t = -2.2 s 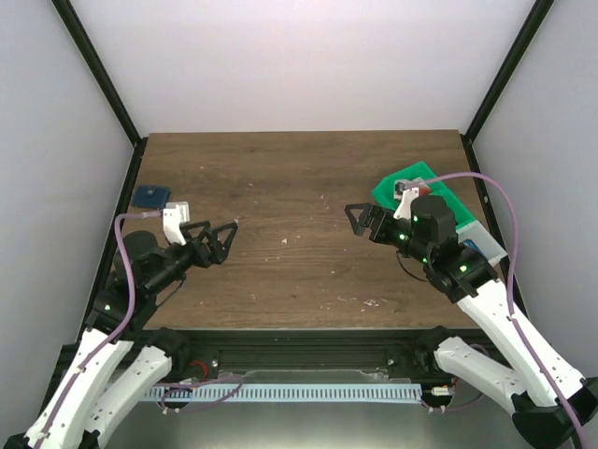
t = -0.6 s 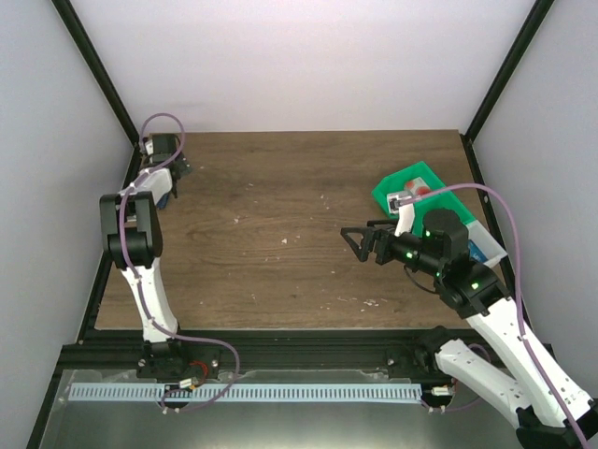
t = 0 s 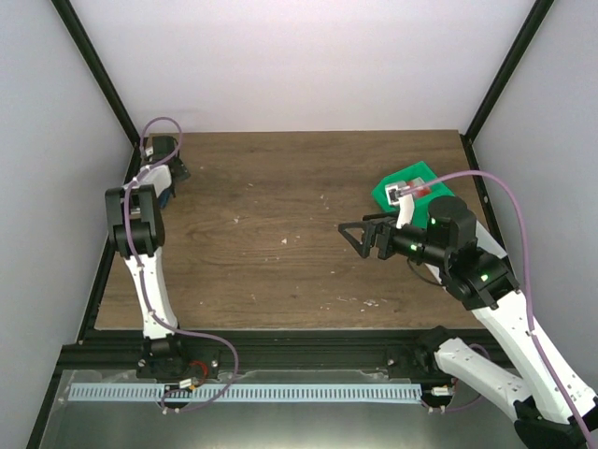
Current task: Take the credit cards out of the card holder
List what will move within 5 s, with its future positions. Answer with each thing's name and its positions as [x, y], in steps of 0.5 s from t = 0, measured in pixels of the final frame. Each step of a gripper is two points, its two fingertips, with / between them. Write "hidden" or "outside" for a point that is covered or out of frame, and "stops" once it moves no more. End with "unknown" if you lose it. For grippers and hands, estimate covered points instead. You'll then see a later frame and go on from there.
dark blue card holder: [154, 195] hidden hidden [155, 195] [159, 195] [197, 200] [243, 216] [281, 247] [303, 267] [306, 270] [306, 270]
robot's left gripper: [150, 187]/[173, 174] [177, 198]/[198, 185] [159, 187]/[174, 175] [133, 177]/[151, 163] [143, 194]/[158, 184] [184, 194]/[196, 189] [226, 205]/[236, 203] [277, 240]/[286, 239] [291, 277]/[299, 275] [283, 272]/[289, 268] [278, 279]/[284, 275]
robot's right gripper: [340, 227]/[364, 218] [346, 229]/[368, 223] [350, 227]/[372, 224] [347, 223]/[371, 221] [352, 228]/[375, 225] [351, 233]/[375, 230] [351, 237]/[375, 234] [346, 246]/[368, 245] [342, 260]/[351, 261] [320, 272]/[326, 271] [306, 267]/[312, 265]

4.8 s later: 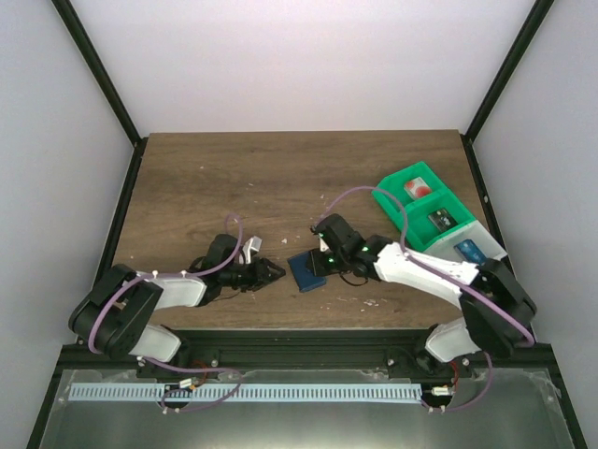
dark blue card holder: [306, 270] [306, 270] [302, 272] [301, 272] [299, 274] [294, 280] [292, 283] [293, 285] [294, 288] [288, 291] [293, 290]
robot's left gripper: [278, 276]/[284, 272] [279, 279]/[285, 275] [279, 280]/[285, 276] [279, 281]/[285, 277] [277, 282]/[284, 278] [281, 278]/[287, 274] [285, 278]/[286, 277] [284, 282]/[287, 280] [273, 266]/[287, 263] [265, 277]/[279, 274] [265, 282]/[277, 279]
robot's right gripper: [307, 264]/[313, 263] [305, 268]/[312, 266] [300, 269]/[307, 266] [303, 267]/[303, 267] [300, 270]/[300, 270] [294, 275]/[294, 275] [301, 275]/[301, 275] [313, 277]/[313, 277] [304, 276]/[304, 276] [300, 274]/[300, 274] [330, 282]/[330, 282]

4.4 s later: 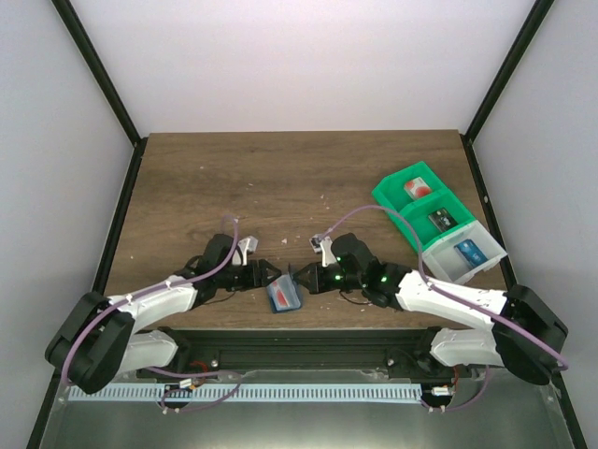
dark blue card holder: [287, 291] [292, 290] [297, 290] stops
red and white credit card: [280, 295] [284, 292] [288, 290] stops
robot's left gripper: [266, 276]/[280, 273] [265, 280]/[277, 277] [274, 288]/[279, 287] [282, 282]/[282, 282] [283, 283]/[284, 282] [283, 283]/[284, 282] [282, 284]/[282, 284] [268, 281]/[277, 279] [276, 289]/[276, 289] stops
robot's right gripper: [295, 276]/[295, 276] [325, 277]/[325, 277] [330, 284]/[330, 284] [320, 277]/[332, 277] [292, 286]/[299, 286] [285, 293]/[291, 293] [301, 296]/[305, 296] [303, 299]/[307, 299] [301, 297]/[304, 297] stops

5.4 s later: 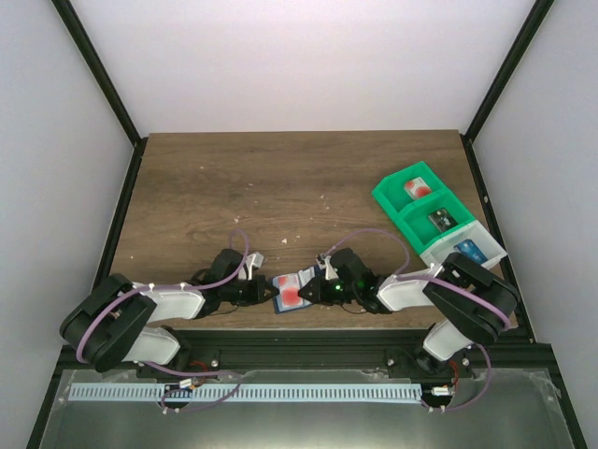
red and white credit card: [289, 291] [289, 291] [290, 290] [292, 290] [297, 289] [302, 287] [306, 288] [307, 290] [300, 296] [299, 283] [301, 262]
robot's left gripper: [277, 291]/[277, 291] [278, 291]/[278, 291] [278, 290]/[278, 290] [279, 289]/[279, 289] [279, 289]/[279, 289] [279, 289]/[279, 289] [274, 278]/[287, 275] [282, 274]/[289, 277] [286, 285]/[287, 285] [283, 270]/[283, 270] [284, 254]/[284, 254]
robot's right gripper: [299, 293]/[303, 293] [299, 294]/[302, 294] [301, 294]/[301, 294] [304, 294]/[304, 294] [306, 295]/[306, 295] [315, 290]/[315, 290] [325, 284]/[325, 284] [319, 295]/[319, 295] [313, 300]/[313, 300] [315, 292]/[319, 294] [312, 270]/[313, 273]

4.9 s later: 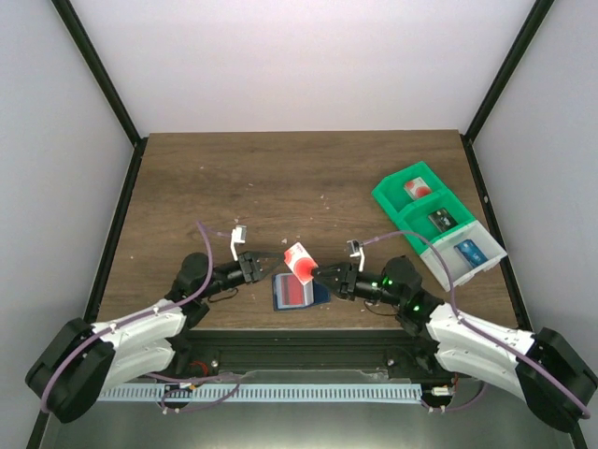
red and white credit card: [301, 263] [303, 258] [302, 253] [338, 207] [368, 179] [399, 183] [414, 186] stops
robot's left gripper: [284, 255]/[284, 255] [285, 250]/[285, 250] [283, 246]/[283, 246] [273, 248]/[277, 244] [263, 251]/[274, 249] [261, 252]/[274, 253] [258, 251]/[270, 252] [258, 253]/[271, 253] [258, 253]/[271, 252] [257, 255]/[270, 254] [255, 257]/[268, 256]
robot's right gripper: [312, 272]/[314, 275] [312, 267]/[312, 267] [312, 264]/[312, 264] [333, 225]/[333, 225] [392, 180]/[392, 180] [417, 187]/[417, 187] [419, 187]/[419, 187] [423, 185]/[423, 185] [423, 188]/[423, 188] [424, 187]/[426, 189] [426, 183]/[429, 188]

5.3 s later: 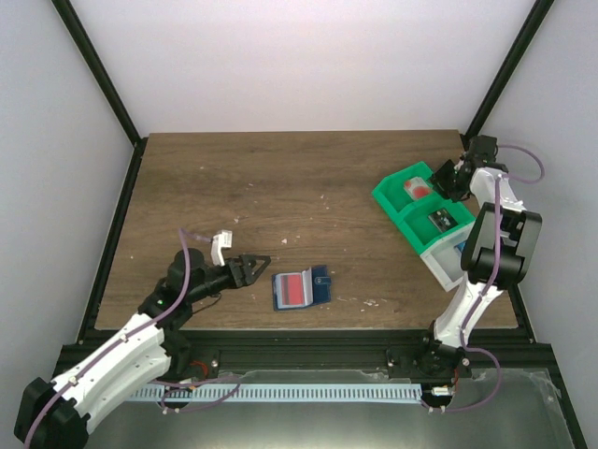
robot's left gripper: [255, 261]/[270, 259] [261, 269]/[276, 267] [272, 283]/[285, 278] [274, 282]/[285, 276] [276, 283]/[286, 277] [278, 285]/[288, 278] [279, 289]/[290, 282] [285, 288]/[291, 284] [287, 285]/[292, 283] [295, 286]/[301, 283] [303, 286]/[309, 283]
robot's right gripper: [430, 180]/[434, 186] [391, 191]/[398, 196] [315, 257]/[322, 259] [296, 284]/[300, 285] [302, 297]/[306, 297] [302, 297]/[304, 297] [302, 297]/[304, 297] [302, 297]/[303, 297] [306, 294]/[311, 294] [318, 287]/[323, 287] [317, 294]/[321, 294]

